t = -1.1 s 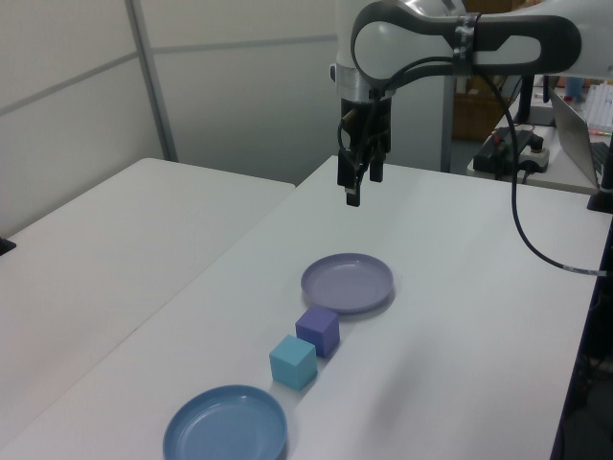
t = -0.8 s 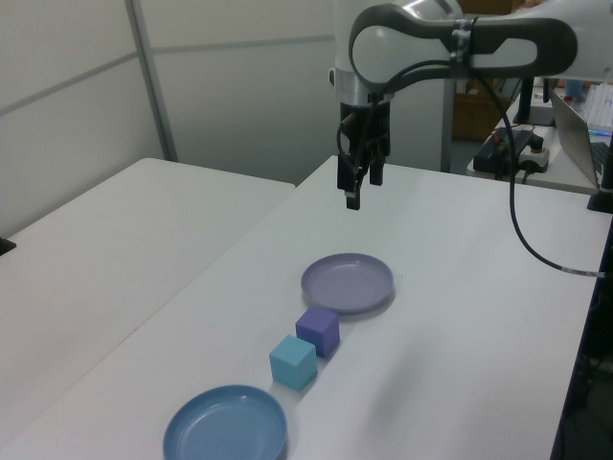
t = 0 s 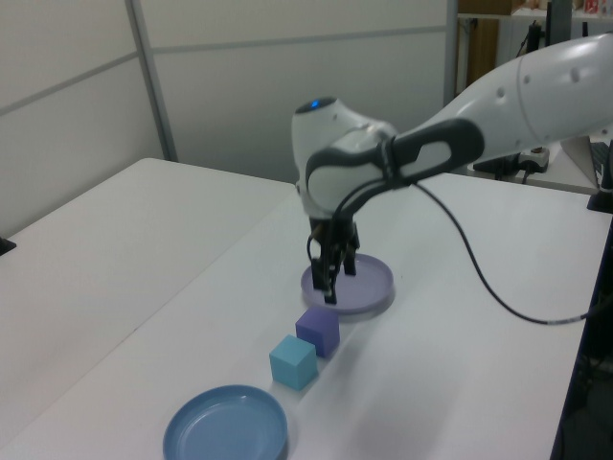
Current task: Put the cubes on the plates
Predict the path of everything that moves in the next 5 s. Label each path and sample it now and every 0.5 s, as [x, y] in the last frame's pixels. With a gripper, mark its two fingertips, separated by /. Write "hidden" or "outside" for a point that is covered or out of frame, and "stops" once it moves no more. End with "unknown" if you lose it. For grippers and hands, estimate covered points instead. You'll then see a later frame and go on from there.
purple cube: [318, 332] [316, 331] [317, 330] [305, 303] [346, 255] [346, 271] stops
light blue cube: [293, 362] [293, 362] [293, 362] [293, 362] [293, 362] [293, 362] [293, 362] [293, 362] [299, 360] [305, 357] [302, 330]
gripper: [351, 275]/[333, 301] [337, 308]/[319, 335] [331, 317]/[313, 343] [319, 299]/[303, 315] [360, 250]/[339, 260] [363, 258]/[338, 267] [355, 242]/[320, 255] [302, 294]/[268, 314] [312, 332]/[285, 364] [316, 338]/[291, 369] [312, 341]/[295, 362]

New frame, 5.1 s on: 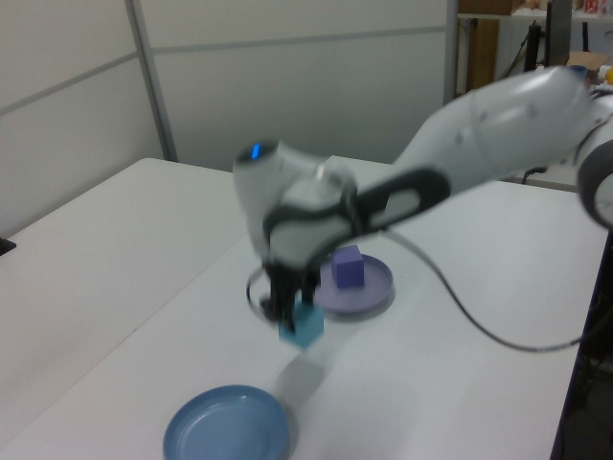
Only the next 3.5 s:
light blue cube: [301, 323] [259, 308] [225, 405] [226, 425] stops
gripper: [310, 320]/[293, 340] [267, 296]/[246, 313] [233, 386]/[212, 408] [243, 387]/[215, 421] [269, 323]/[234, 361] [361, 217]/[331, 245] [365, 200]/[333, 221] [363, 198]/[332, 217]

